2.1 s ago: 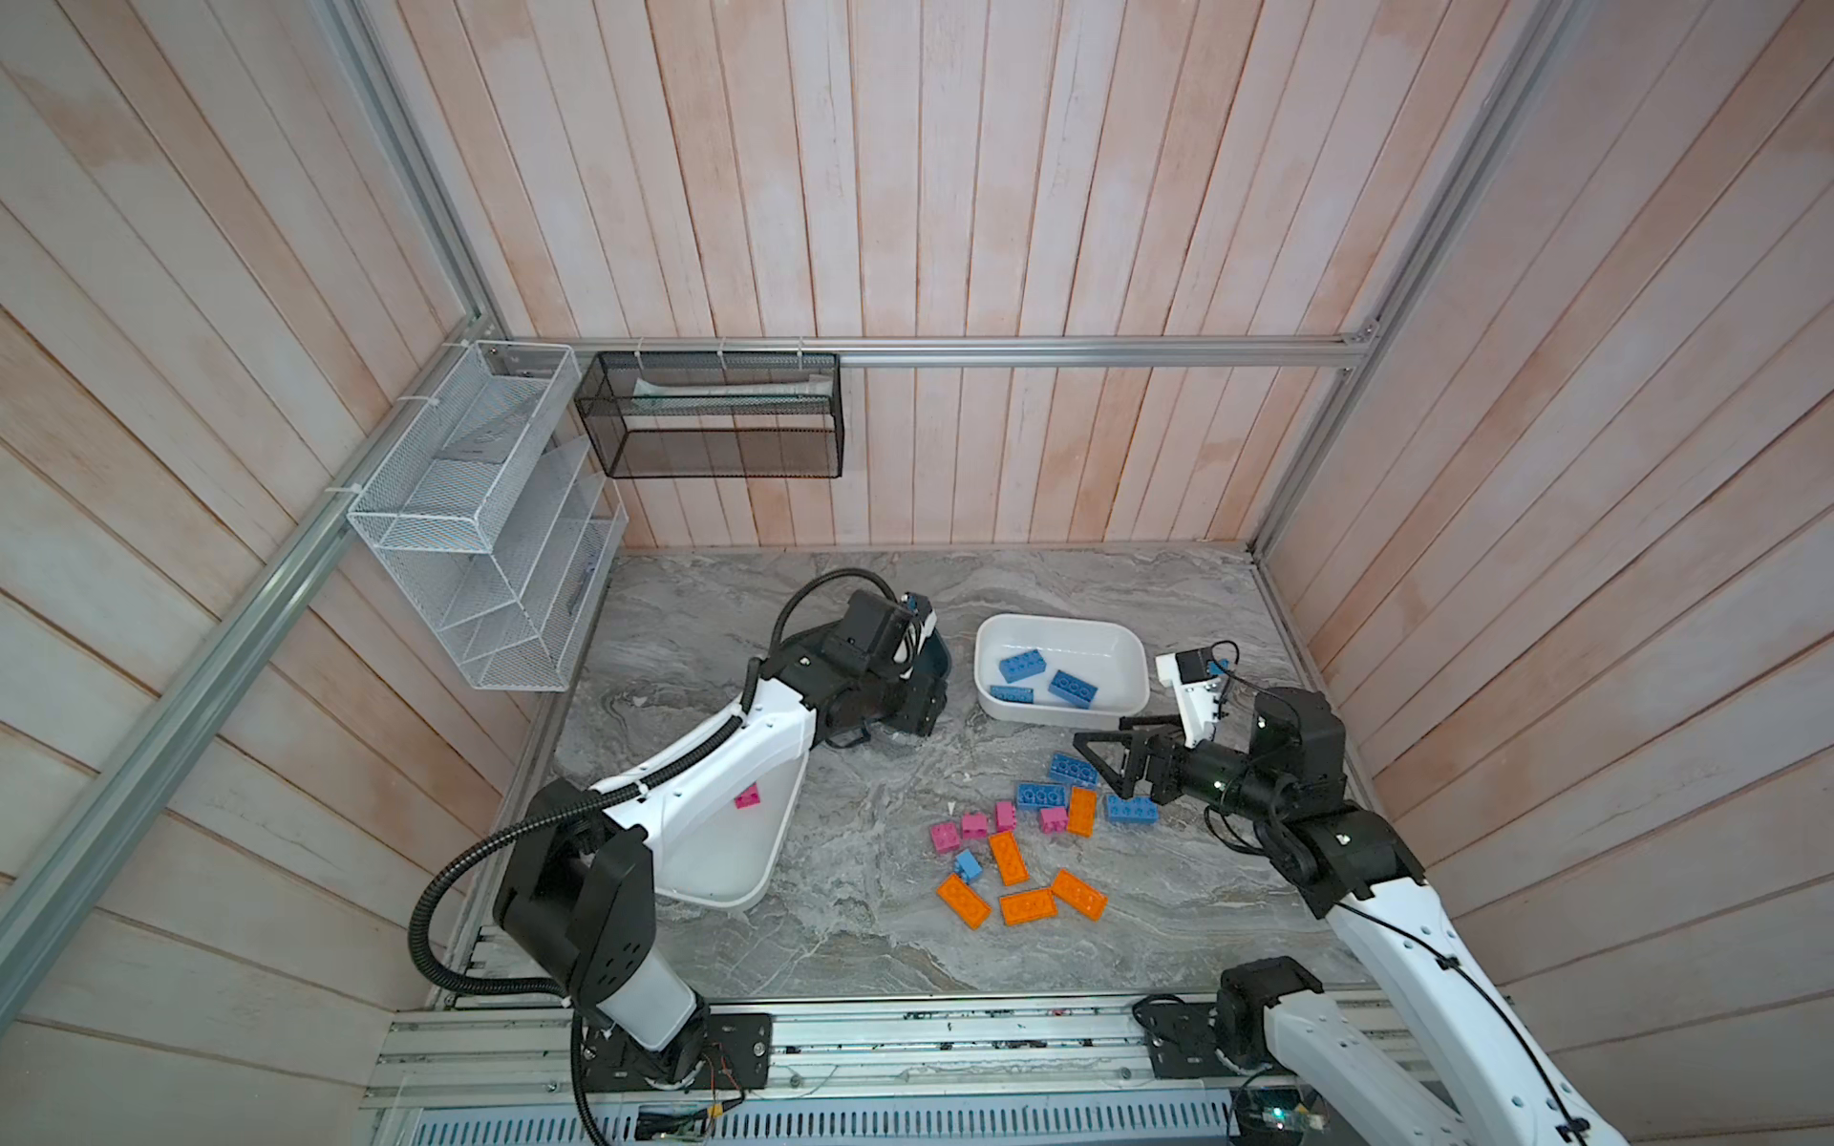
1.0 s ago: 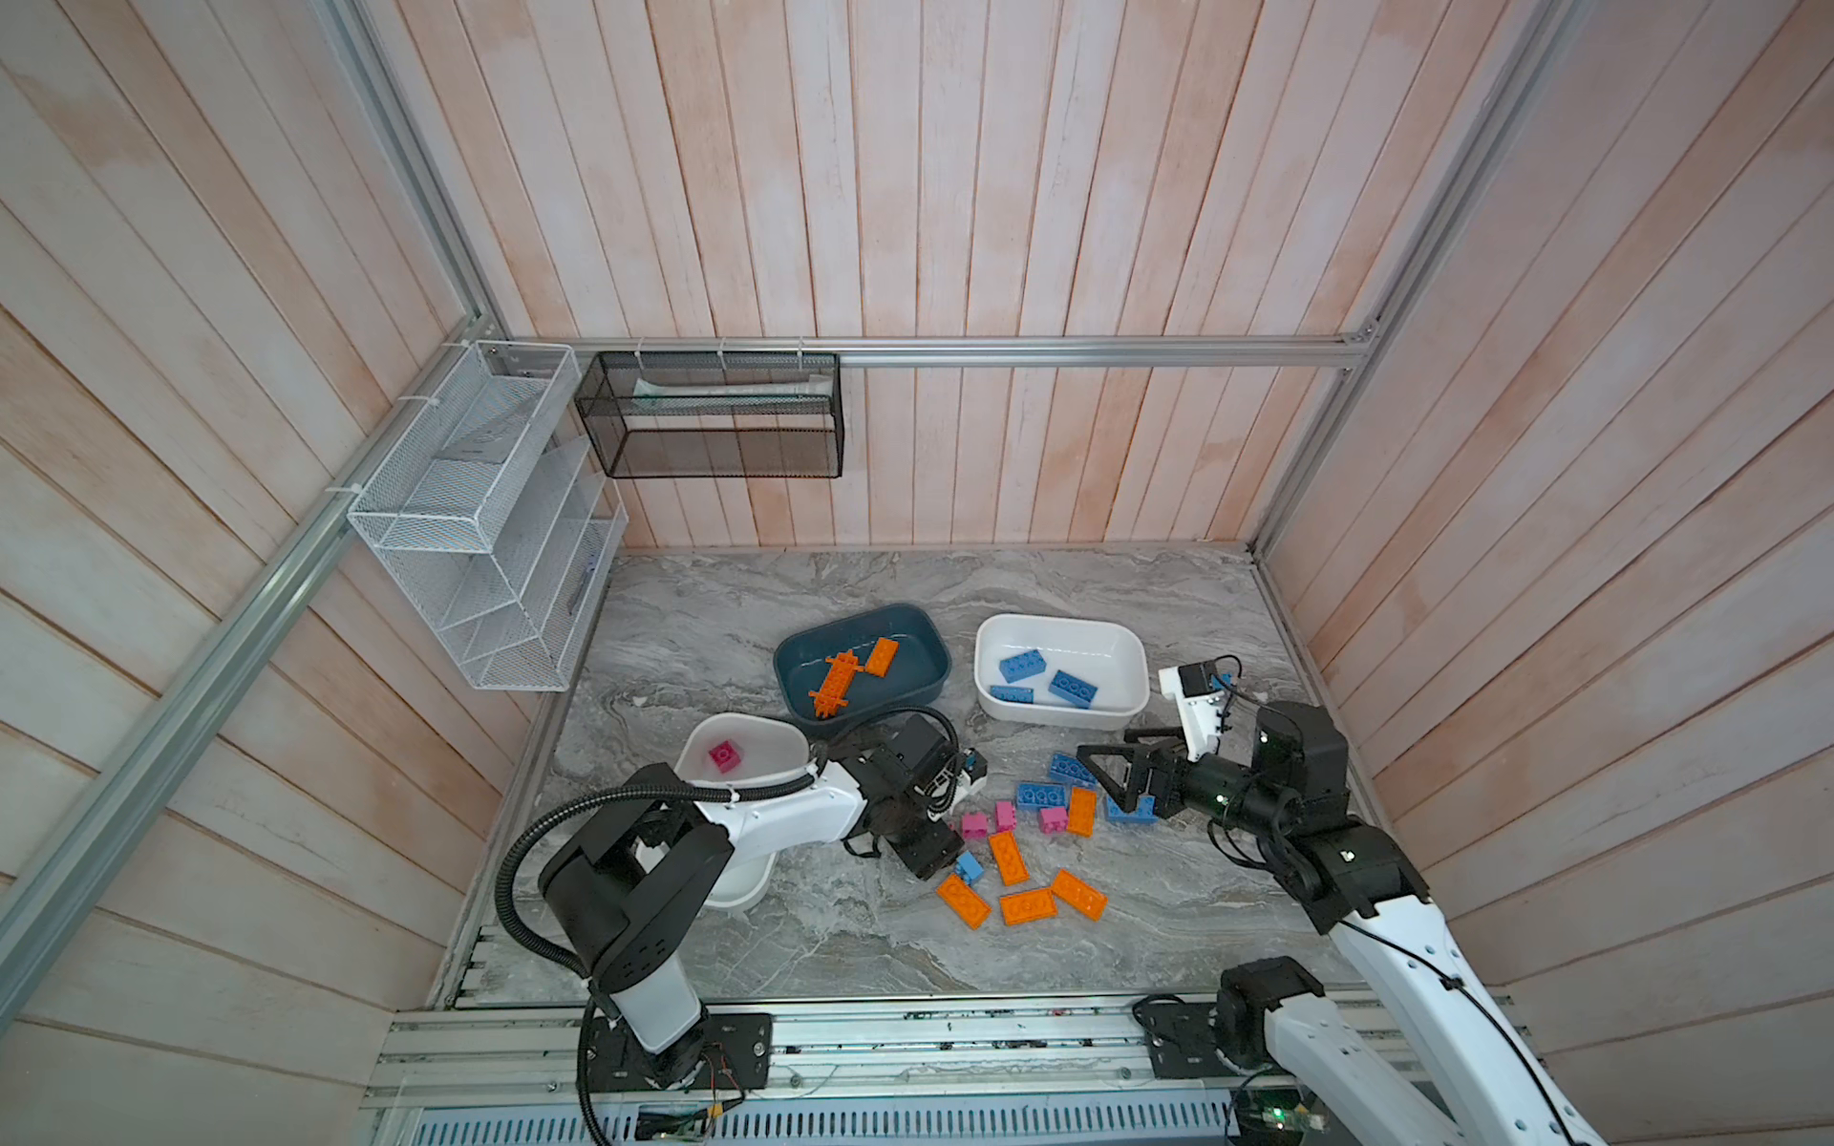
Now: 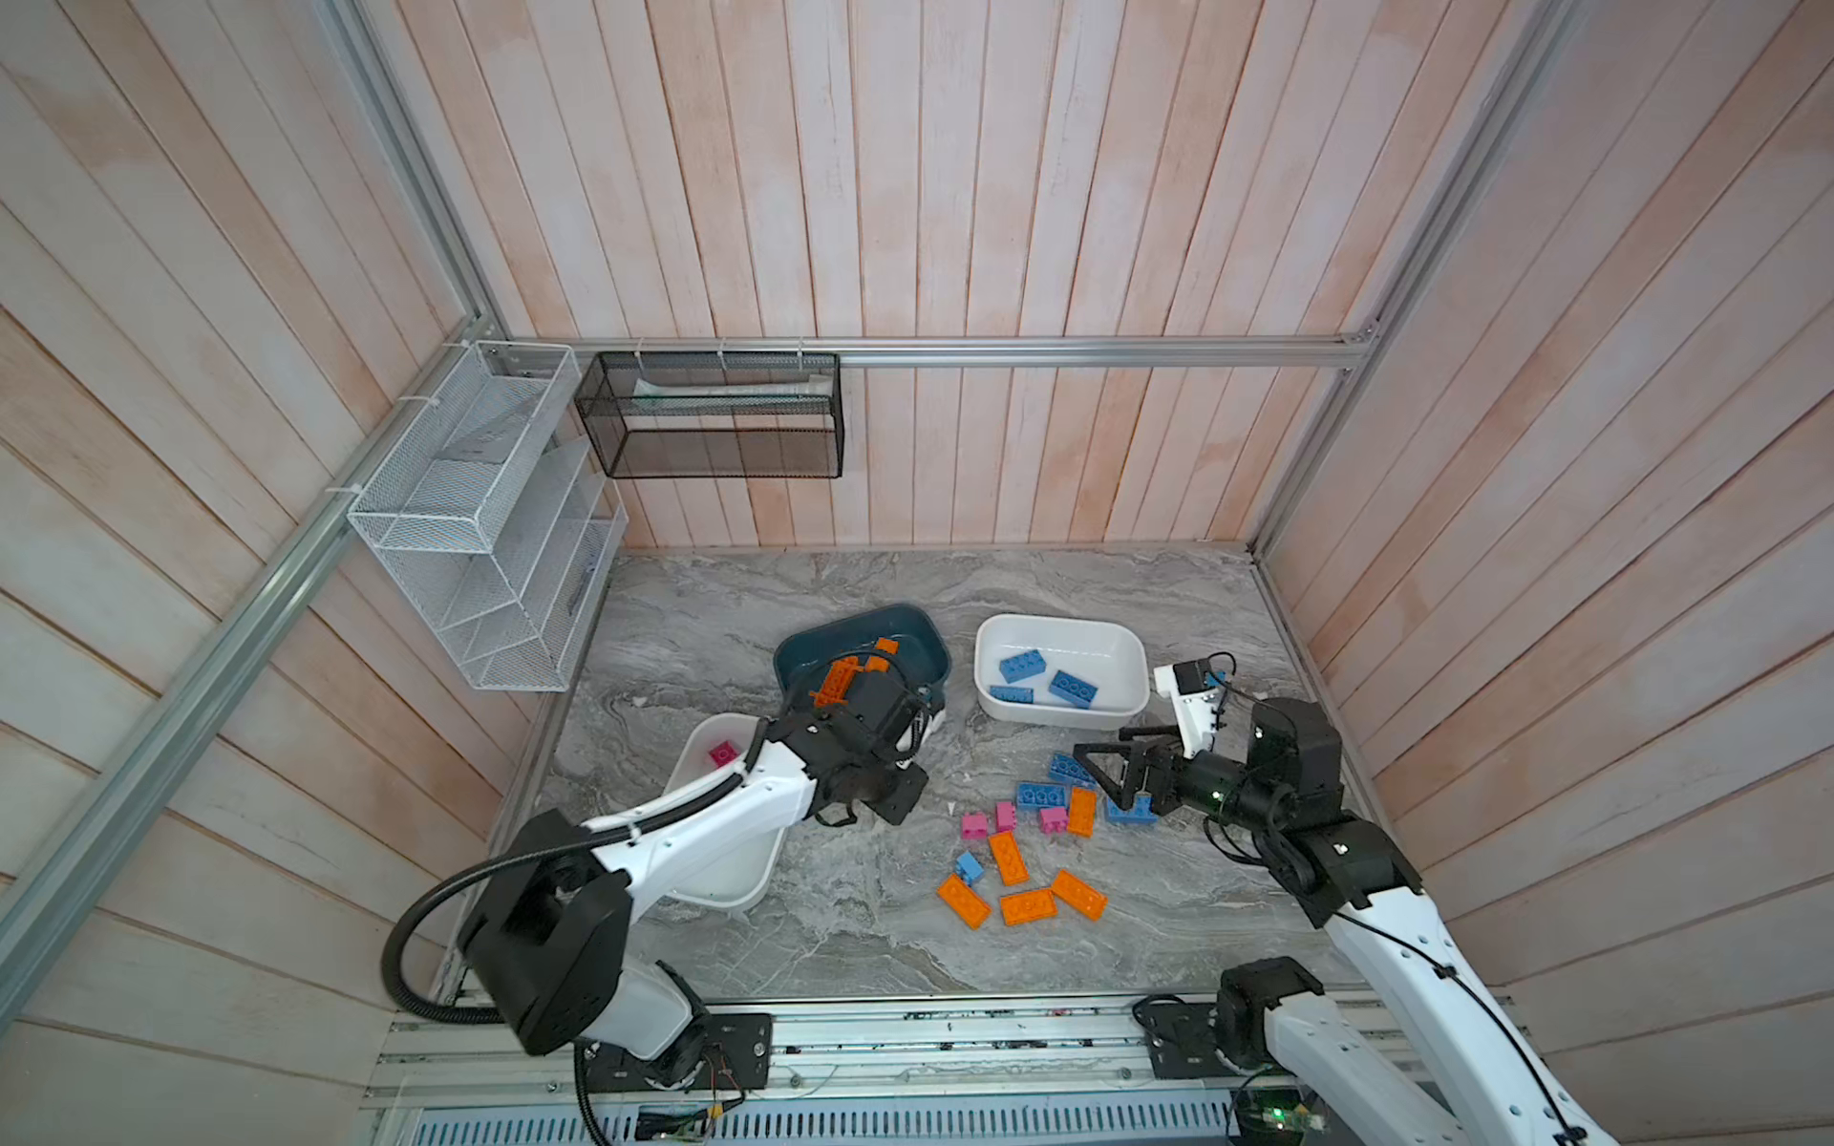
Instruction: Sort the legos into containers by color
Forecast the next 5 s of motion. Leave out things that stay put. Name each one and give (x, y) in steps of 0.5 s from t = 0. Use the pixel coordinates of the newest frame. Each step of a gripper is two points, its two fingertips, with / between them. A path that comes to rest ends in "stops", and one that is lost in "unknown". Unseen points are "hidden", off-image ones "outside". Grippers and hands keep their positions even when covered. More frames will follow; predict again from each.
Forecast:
small pink brick: (974, 825) (974, 825) (974, 825) (974, 825) (974, 825) hidden hidden hidden hidden (737, 785) hidden
robot's left gripper: (897, 777)/(915, 791) (747, 755)/(770, 752) (740, 756)/(779, 748) (825, 768)/(869, 773) (927, 802)/(970, 813) (952, 816)/(996, 823) (954, 821)/(985, 827) (944, 819)/(966, 825) (833, 740)/(857, 741) (720, 771)/(743, 766) (704, 787)/(731, 779)

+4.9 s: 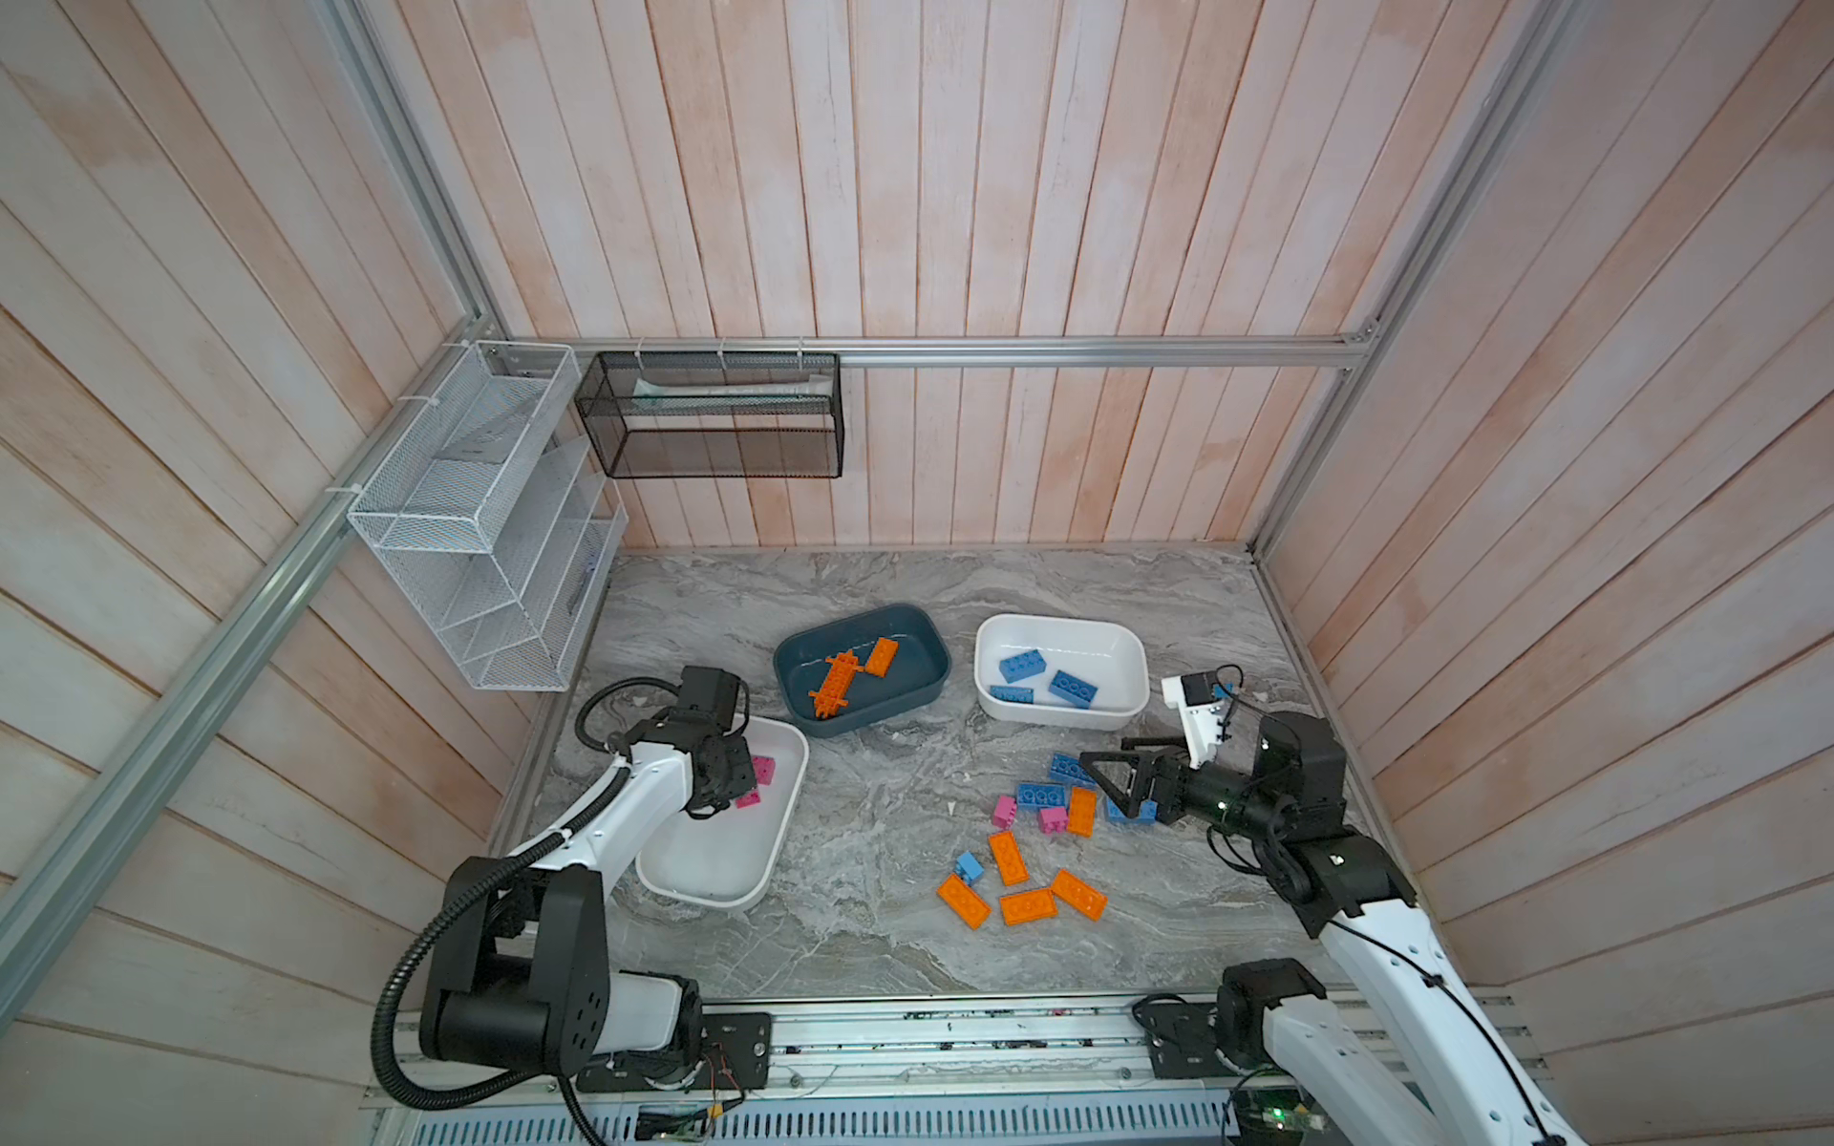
small blue brick: (969, 865) (969, 865) (969, 865) (969, 865) hidden hidden hidden hidden hidden hidden (1052, 696)
robot's left gripper: (709, 787)/(731, 781) (699, 785)/(738, 773) (825, 805)/(872, 803) (938, 844)/(979, 872) (960, 845)/(988, 879) (963, 856)/(979, 876) (969, 823)/(984, 841) (1016, 685)/(1032, 697) (1025, 668)/(1043, 677) (1013, 662)/(1050, 679) (910, 758)/(969, 774)

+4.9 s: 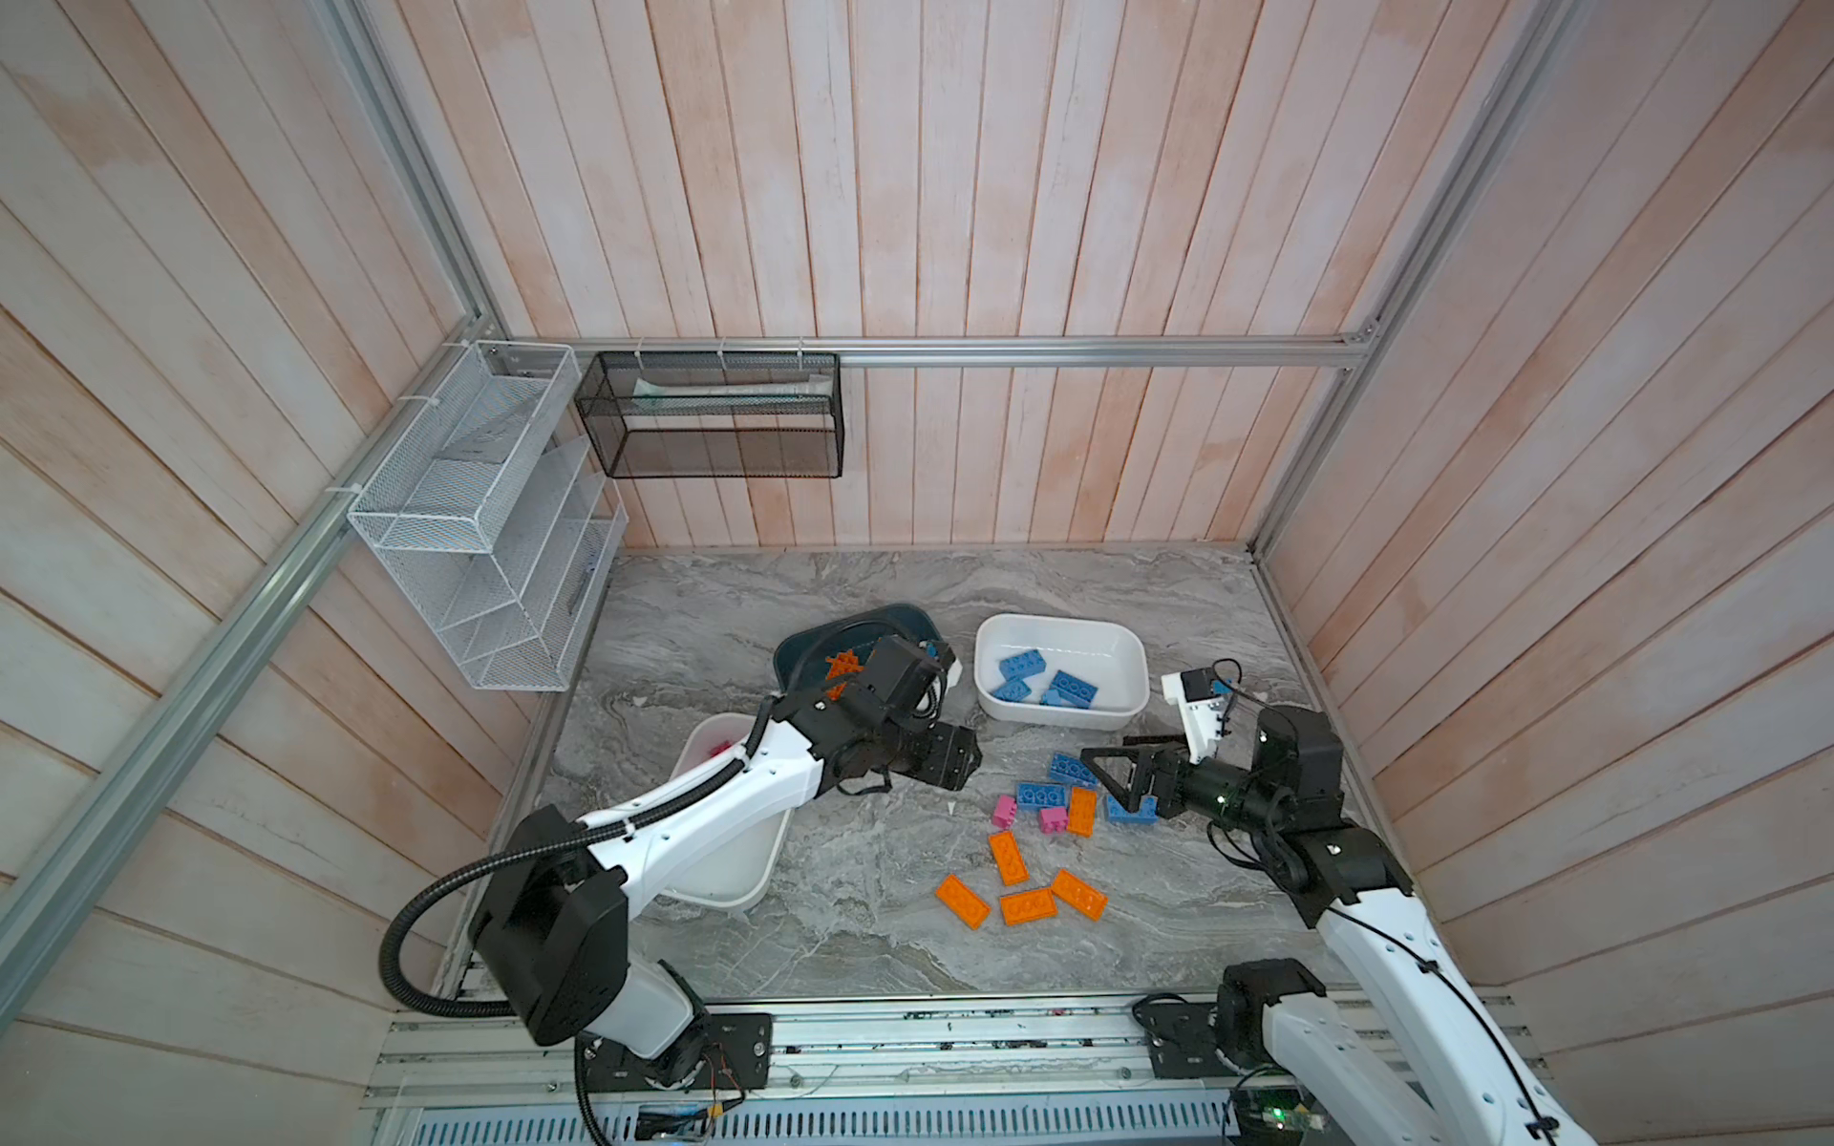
long orange brick: (963, 900) (963, 900) (963, 900) (962, 900) (960, 905) (957, 908) (923, 802) hidden (903, 662) stops
robot's left gripper: (928, 745)/(978, 760) (890, 824)/(955, 827) (911, 912)/(973, 887) (946, 912)/(990, 879) (936, 911)/(969, 887) (944, 910)/(963, 898) (908, 794)/(931, 786) (875, 614)/(896, 613) (898, 650)/(916, 651) (885, 631)/(938, 635) (837, 691)/(894, 696)
robot's right gripper: (1084, 753)/(1124, 743) (1065, 765)/(1106, 753) (1065, 763)/(1108, 753) (1065, 777)/(1107, 767) (1071, 778)/(1112, 770) (1072, 778)/(1113, 770) (1072, 778)/(1113, 770) (1072, 774)/(1112, 766) (1072, 772)/(1113, 765) (1071, 774)/(1110, 767) (1024, 790)/(1071, 790)

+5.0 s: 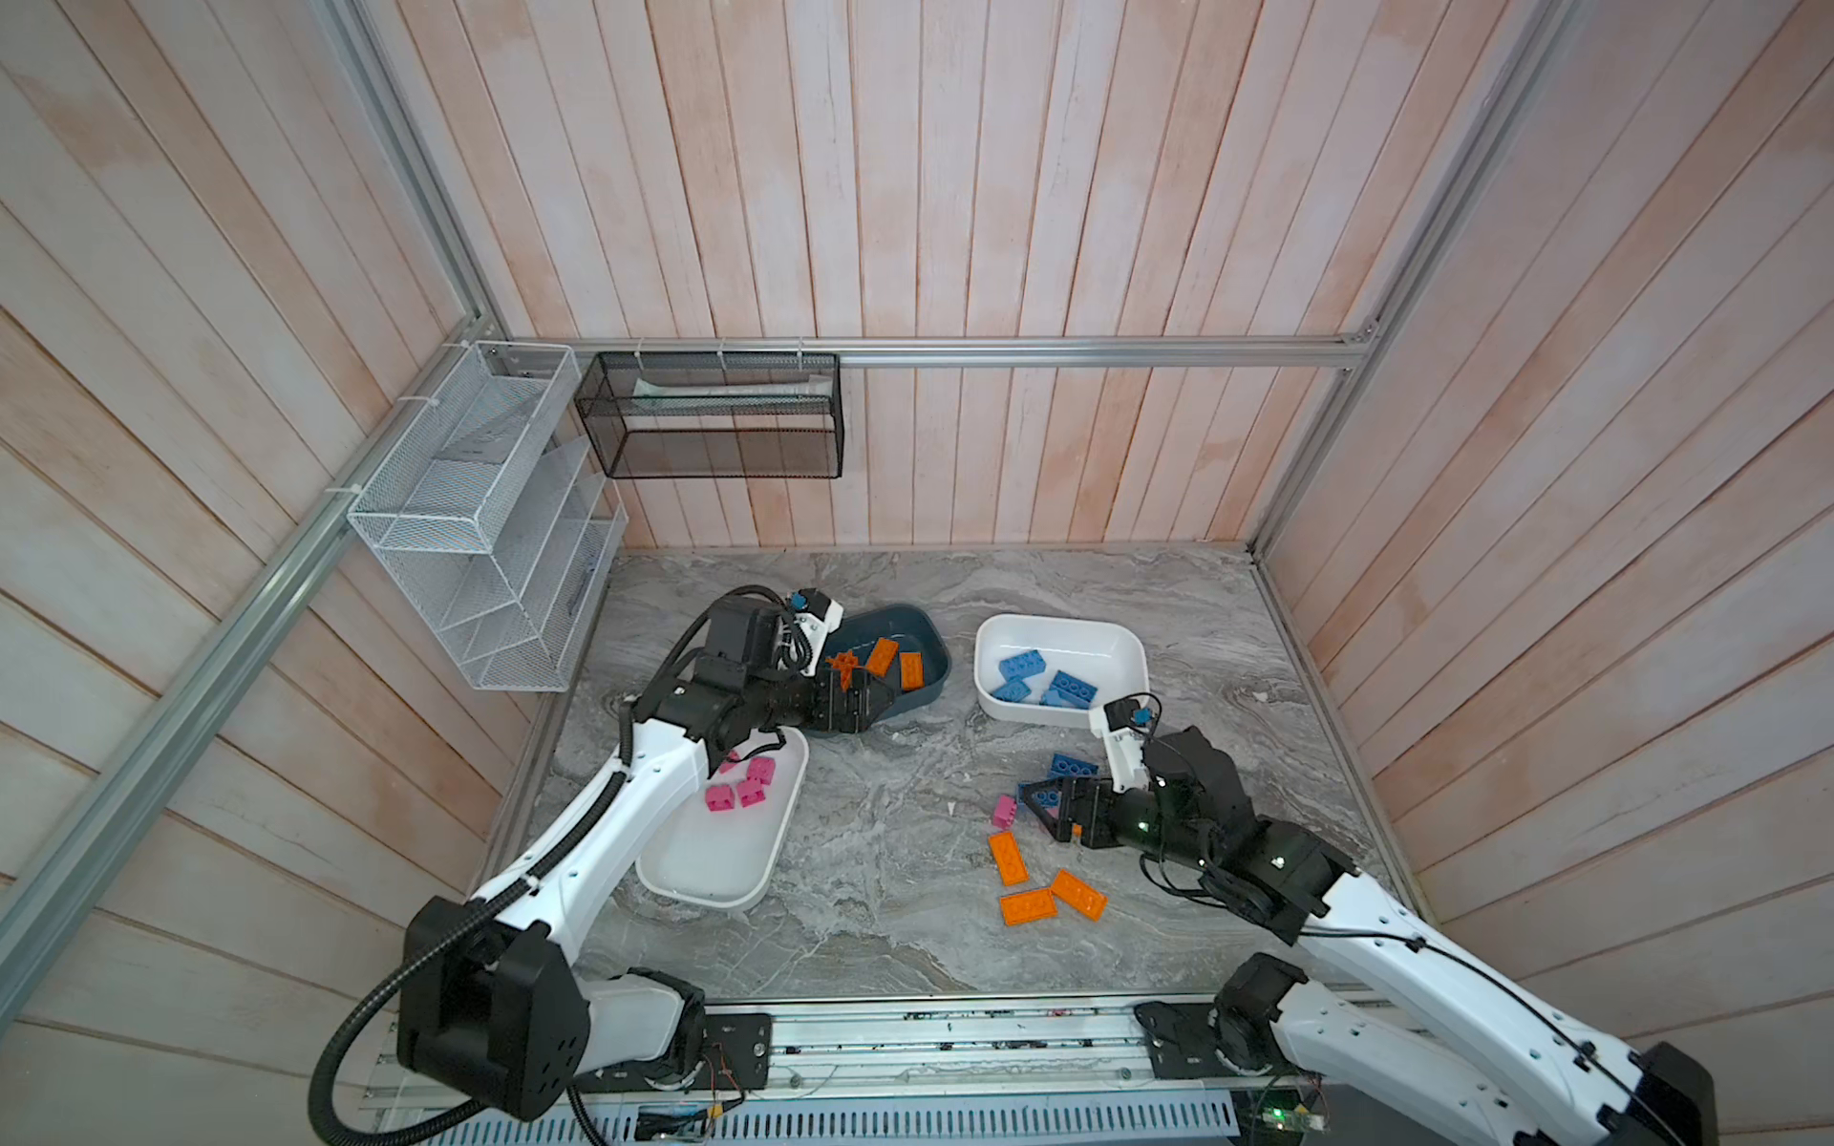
small pink brick: (1003, 814) hidden hidden hidden hidden (785, 799) (757, 802) (765, 822) stops
robot's left gripper: (837, 691)/(894, 696) (836, 729)/(880, 731) (836, 727)/(878, 729) (831, 724)/(873, 726) (793, 727)/(841, 720) (727, 713)/(780, 690) (712, 707)/(766, 680) (713, 706)/(767, 678) (731, 707)/(779, 680) (770, 722)/(812, 698) (781, 723)/(823, 701)
robot's right gripper: (1024, 790)/(1071, 790) (986, 803)/(1029, 815) (984, 806)/(1015, 817) (982, 802)/(1004, 809) (965, 789)/(982, 791) (767, 798)/(781, 794) (736, 801)/(751, 799) (754, 777)/(782, 773) (878, 746)/(925, 743) (1008, 798)/(1066, 801) (1010, 801)/(1053, 767)

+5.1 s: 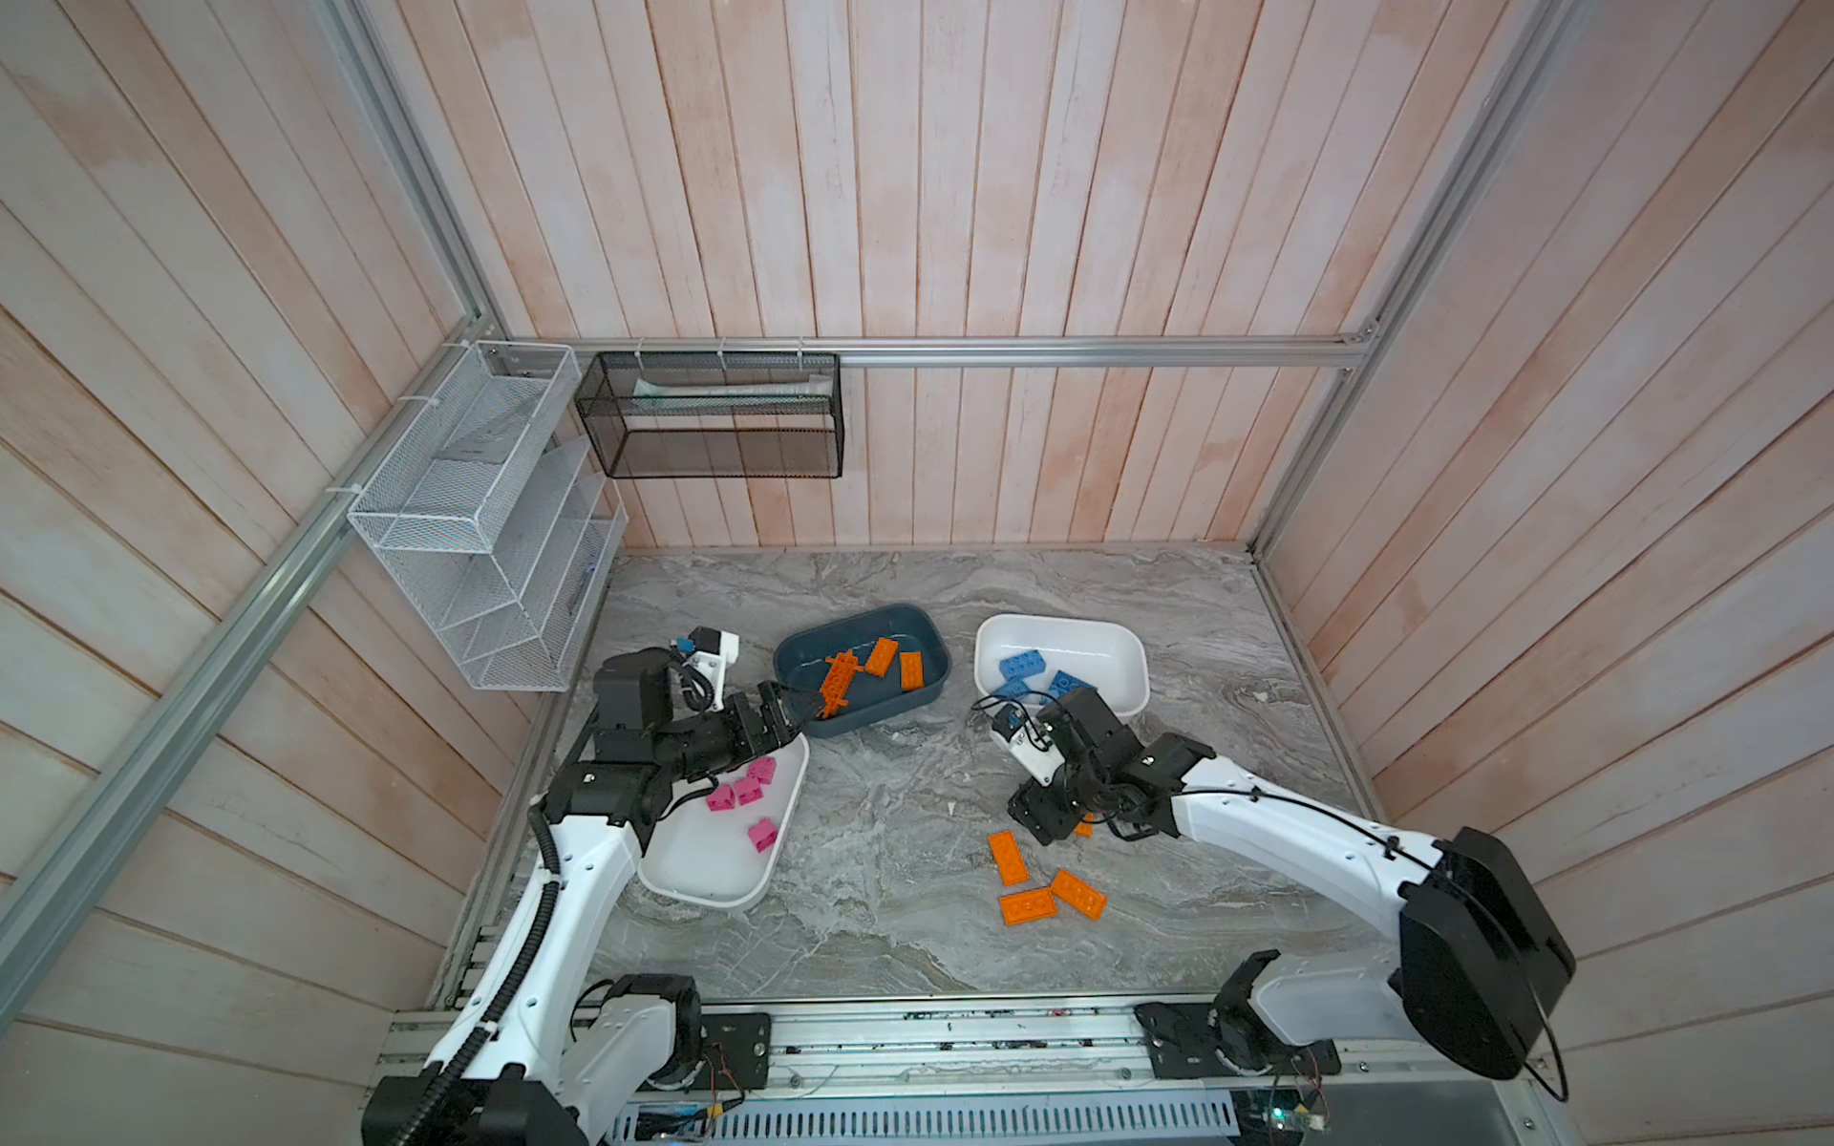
robot's right gripper: (1011, 813)/(1048, 773) (1027, 818)/(1043, 783) (1019, 798)/(1027, 779) (1038, 679)/(1052, 662) (1058, 671)/(1072, 657) (1058, 669)/(1090, 641) (994, 769)/(1041, 745) (986, 857)/(1034, 843) (992, 862)/(1014, 856) (961, 769)/(982, 763) (877, 658)/(896, 652)

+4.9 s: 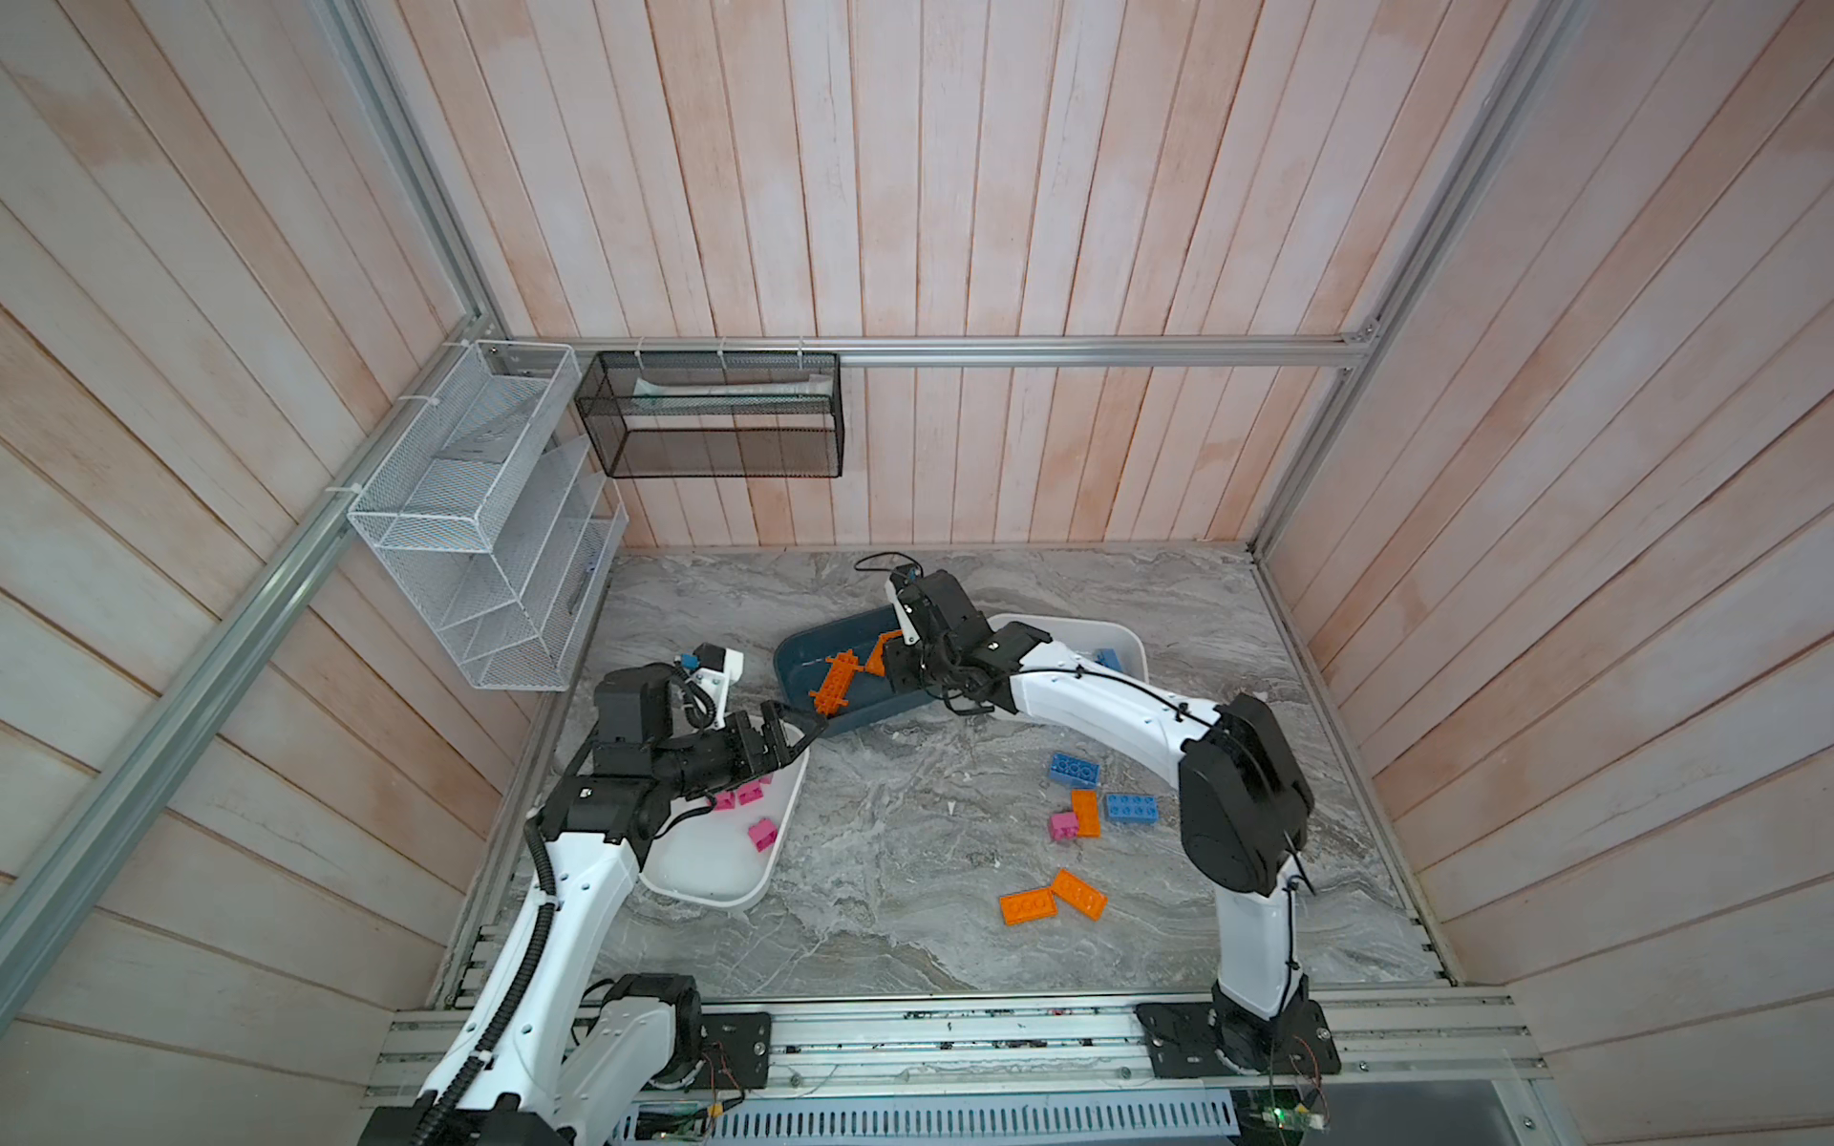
robot's right gripper: (882, 659)/(901, 654) (860, 663)/(886, 653) (902, 697)/(943, 682) (954, 847)/(1008, 862) (999, 891)/(1045, 940) (1008, 872)/(1044, 915) (1003, 882)/(1030, 909) (1008, 888)/(1029, 902) (948, 700)/(969, 708) (895, 643)/(914, 644) (884, 648)/(924, 645)

